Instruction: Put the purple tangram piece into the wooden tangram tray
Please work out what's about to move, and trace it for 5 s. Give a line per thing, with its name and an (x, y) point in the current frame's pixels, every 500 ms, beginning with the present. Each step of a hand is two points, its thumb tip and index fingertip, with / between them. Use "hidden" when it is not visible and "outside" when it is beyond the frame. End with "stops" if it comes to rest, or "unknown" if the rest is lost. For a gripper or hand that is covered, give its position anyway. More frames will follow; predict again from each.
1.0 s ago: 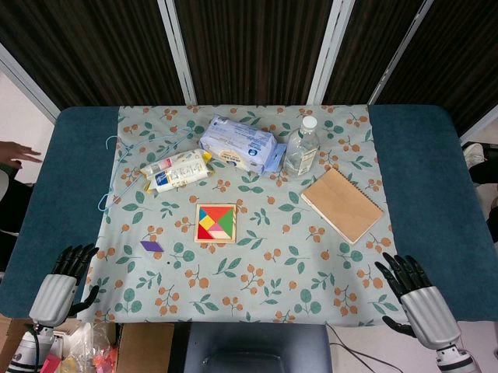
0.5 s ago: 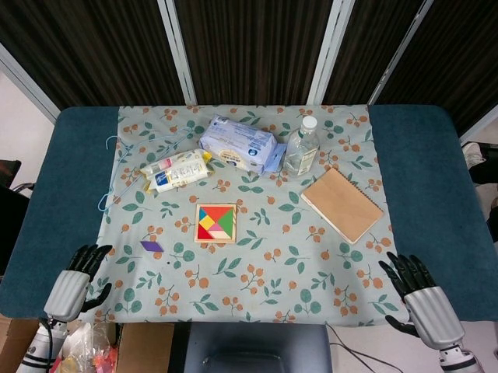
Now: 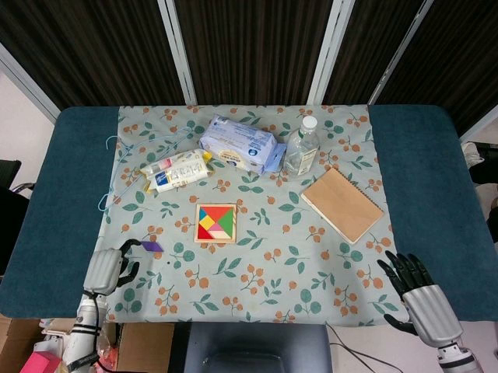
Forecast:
purple parallelogram tangram piece: (152, 246) (152, 246) (152, 246) (154, 246) (169, 242) (211, 237) (216, 231) (218, 232) stops
left robot hand: (137, 263)/(140, 243) (153, 257)/(155, 239) (153, 253)/(154, 240) (155, 252)/(156, 239) (171, 248)/(171, 235) (212, 243)/(212, 232) (219, 237)/(218, 226) (220, 238)/(219, 227) (221, 239)/(220, 228) (222, 240)/(221, 227) (177, 248)/(181, 222)
right robot hand: (385, 315)/(378, 260) (388, 316)/(383, 260) (389, 317)/(384, 261) (390, 317)/(384, 261) (388, 318)/(383, 261) (388, 319)/(381, 263) (392, 319)/(386, 263) stops

